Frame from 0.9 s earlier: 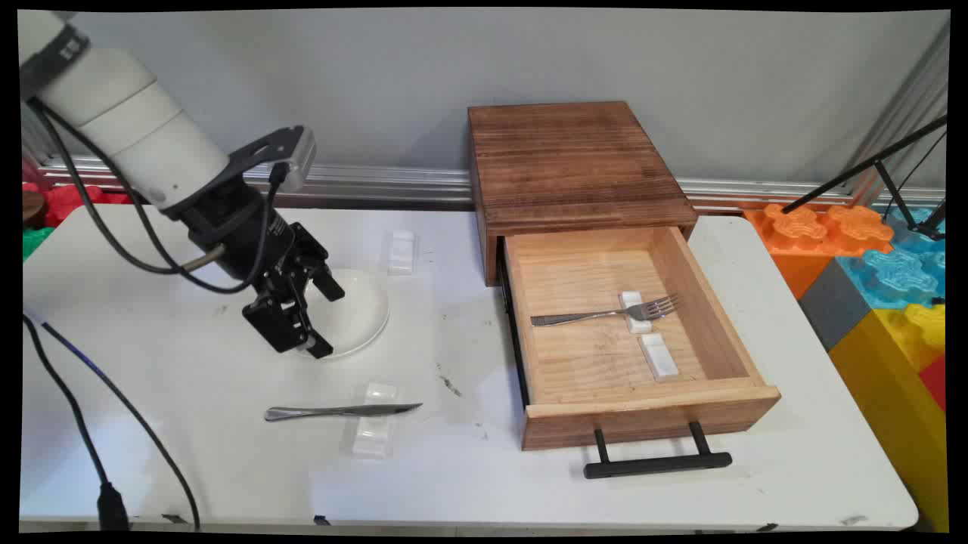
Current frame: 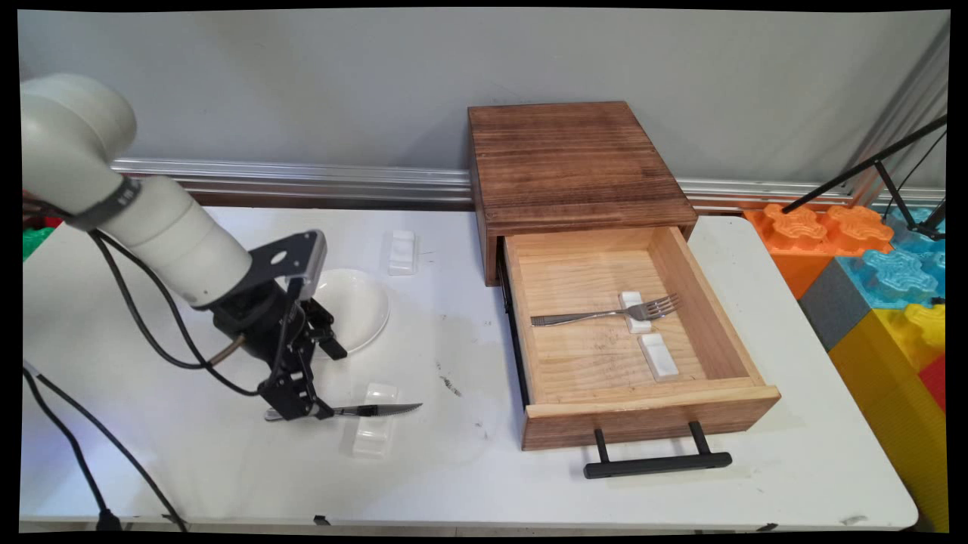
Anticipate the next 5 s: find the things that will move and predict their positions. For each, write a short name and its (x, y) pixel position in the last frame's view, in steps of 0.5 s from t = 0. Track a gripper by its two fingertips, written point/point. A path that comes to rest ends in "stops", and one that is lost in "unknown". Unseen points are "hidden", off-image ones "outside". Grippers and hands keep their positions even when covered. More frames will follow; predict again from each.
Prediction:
silver table knife: (343, 411) (343, 411) (343, 411) (343, 411) (343, 411) (338, 406) (345, 389) (355, 369) (370, 350) (423, 332) (475, 313)
black robot gripper: (340, 355)/(325, 416) (343, 366)/(329, 426) (346, 377)/(333, 437) (349, 386)/(337, 445) (347, 405)/(342, 424) (340, 403)/(337, 415) (346, 386)/(343, 399) (355, 366)/(352, 379) (370, 347)/(367, 360) (422, 330)/(420, 343) (474, 313)/(472, 325)

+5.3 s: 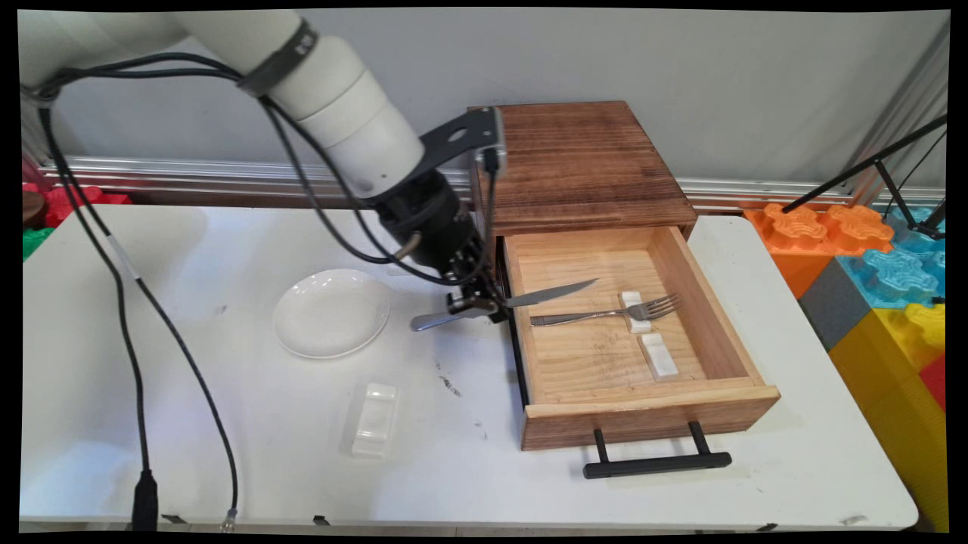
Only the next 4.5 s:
silver table knife: (504, 304) (551, 304) (598, 304) (623, 312) (634, 326) (633, 339) (629, 351) (628, 358) (627, 362) (623, 365)
black robot gripper: (502, 304)/(501, 316) (549, 303)/(549, 316) (595, 302)/(596, 316) (620, 311)/(622, 324) (630, 326)/(632, 338) (629, 339)/(632, 351) (626, 351)/(629, 362) (625, 358)/(628, 368) stops

